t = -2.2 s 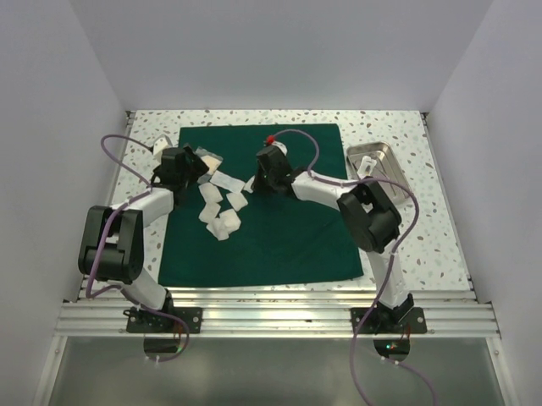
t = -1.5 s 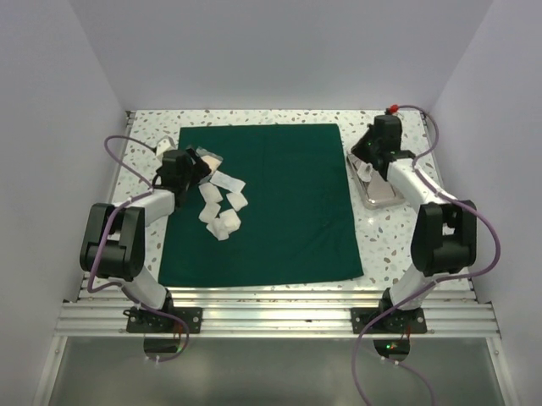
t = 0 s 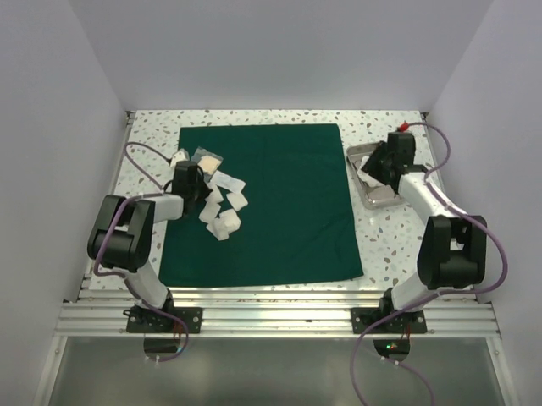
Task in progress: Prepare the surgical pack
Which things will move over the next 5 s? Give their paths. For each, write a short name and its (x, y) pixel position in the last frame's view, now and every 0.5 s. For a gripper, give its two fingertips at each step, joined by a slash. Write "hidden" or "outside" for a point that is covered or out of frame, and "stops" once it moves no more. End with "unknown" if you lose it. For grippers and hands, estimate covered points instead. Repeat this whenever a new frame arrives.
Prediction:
white gauze pad: (213, 193) (213, 193) (213, 193) (214, 194) (215, 193) (215, 192) (219, 189) (225, 189) (234, 190) (239, 189) (318, 174)
robot's left gripper: (207, 188)/(207, 188) (208, 168)/(208, 168) (211, 179)/(211, 179) (205, 195)/(210, 192) (201, 192)/(208, 188) (208, 190)/(210, 189) (215, 187)/(215, 187) (221, 179)/(221, 179) (230, 177)/(230, 177) (231, 179)/(233, 178) (213, 185)/(226, 179)
robot's right gripper: (362, 168)/(371, 173) (274, 182)/(287, 182) (244, 188)/(259, 187) (243, 188)/(257, 187) (243, 189)/(257, 187) (244, 188)/(258, 187) (243, 188)/(257, 187) (232, 181)/(245, 180) (232, 179)/(240, 179) (239, 182)/(239, 182) (333, 153)/(333, 153)

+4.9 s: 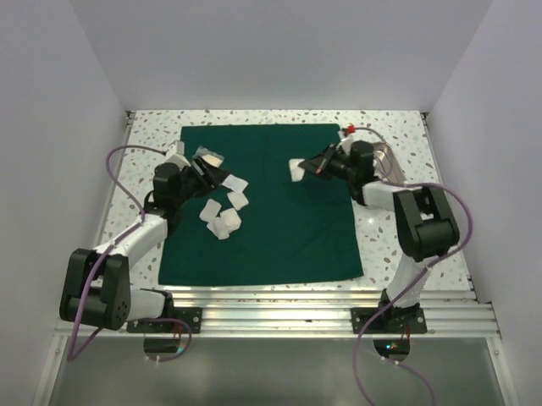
white gauze pad: (296, 170) (369, 182) (374, 187) (378, 190) stops
white gauze pad: (209, 211) (209, 211) (211, 210) (212, 209) (211, 202) (215, 184) (230, 178) (240, 181) (314, 168) (370, 175) (376, 188)
robot's left gripper: (216, 179)/(228, 172) (203, 203)/(223, 194) (197, 211)/(217, 202) (204, 214)/(211, 211) (208, 203)/(208, 203) (215, 184)/(215, 184) (229, 181)/(229, 181) (230, 183)/(232, 183) (204, 201)/(226, 193) (202, 218)/(226, 211) (207, 221)/(230, 218)
robot's right gripper: (300, 165)/(300, 165) (371, 175)/(371, 175) (378, 181)/(390, 193) (374, 161)/(389, 172) (323, 168)/(340, 174) (255, 186)/(269, 187) (233, 180)/(241, 184) (234, 177)/(234, 177) (325, 145)/(325, 145) (378, 177)/(378, 177) (377, 177)/(395, 188)

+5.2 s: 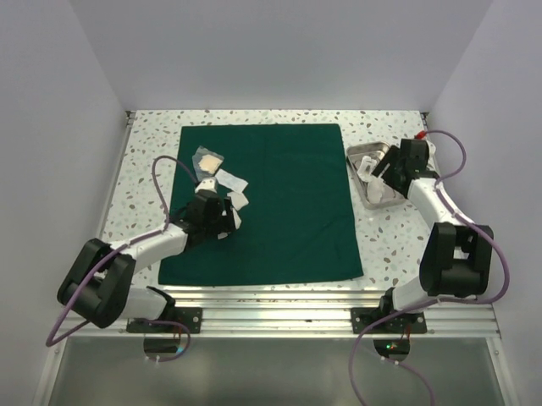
white gauze pad: (218, 226) (223, 224) (228, 209) (238, 191) (259, 188) (268, 180) (276, 175) (293, 175) (328, 183) hidden hidden
robot's left gripper: (210, 224)/(233, 222) (224, 221)/(227, 221) (225, 204)/(225, 204) (241, 188)/(241, 188) (260, 187)/(260, 187) (267, 179)/(267, 179) (274, 173)/(274, 173) (293, 170)/(293, 170) (328, 181)/(328, 181) (368, 190)/(368, 190) (382, 185)/(383, 185)
robot's right gripper: (378, 173)/(397, 185) (377, 169)/(396, 181) (313, 176)/(333, 181) (268, 183)/(282, 185) (278, 166)/(298, 171) (361, 173)/(372, 179) (374, 189)/(375, 190) (368, 205)/(368, 205) (364, 201)/(364, 202) (388, 184)/(388, 184) (389, 185)/(389, 185)

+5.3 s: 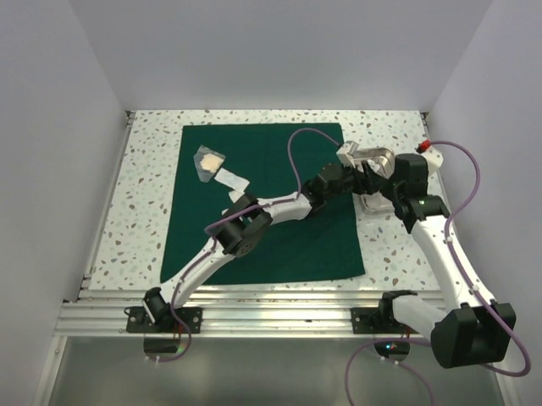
robot's left gripper: (376, 180)/(389, 182) (369, 176)/(389, 182) (367, 167)/(387, 180) (376, 172)/(393, 189) (376, 187)/(389, 210) (328, 142)/(350, 163) (220, 149)/(247, 149) (192, 169)/(214, 158) (198, 171)/(211, 164) stops
robot's right gripper: (391, 185)/(391, 186) (394, 185)/(394, 185) (399, 183)/(400, 183) (403, 183)/(404, 183) (415, 166)/(418, 168) (400, 164)/(403, 167) (356, 169)/(362, 171) (348, 170)/(354, 173) stops

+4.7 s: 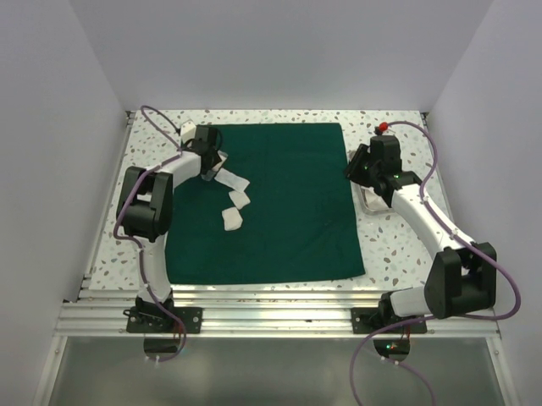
clear pouch with beige pad: (213, 163) (214, 163) (214, 163) (216, 163) (226, 168) hidden (264, 167) (296, 168) (306, 171) (313, 168) (370, 165)
robot's left gripper: (200, 168)/(211, 161) (196, 174)/(213, 164) (199, 176)/(209, 170) (207, 173)/(207, 173) (223, 173)/(223, 173) (229, 158)/(229, 158) (266, 163)/(266, 163) (298, 165)/(298, 165) (309, 168)/(309, 168) (302, 172)/(314, 175) (256, 182)/(284, 183)
robot's right gripper: (345, 171)/(351, 174) (345, 169)/(352, 172) (346, 168)/(353, 170) (347, 167)/(354, 169) (343, 168)/(350, 171) (300, 172)/(320, 176) (299, 167)/(309, 183) (300, 162)/(303, 184) (307, 165)/(307, 180) (321, 173)/(321, 173) (384, 170)/(384, 170)

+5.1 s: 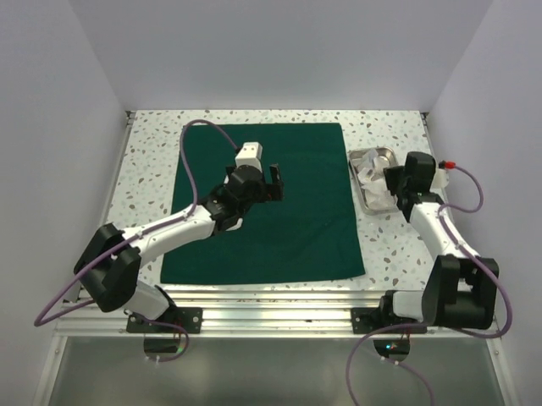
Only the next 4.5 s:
white gauze pad: hidden hidden (240, 199) (240, 199) (240, 199) (245, 194) (259, 186) (271, 190) (294, 183) (349, 164)
clear pouch with beige pad: (376, 165) (377, 175) (379, 184) hidden hidden hidden (382, 188) stops
robot's left gripper: (253, 183)/(281, 183) (219, 186)/(246, 183) (206, 187)/(233, 182) (214, 193)/(238, 190) (230, 192)/(237, 191) (236, 193)/(236, 193) (256, 179)/(256, 179) (266, 181)/(266, 181) (247, 180)/(269, 177) (219, 198)/(245, 195)
robot's right gripper: (386, 170)/(386, 170) (390, 176)/(397, 186) (370, 159)/(391, 175) (344, 170)/(369, 179) (343, 168)/(367, 177) (324, 169)/(346, 175) (281, 186)/(295, 186) (272, 192)/(277, 191) (285, 186)/(285, 186) (362, 167)/(362, 167)

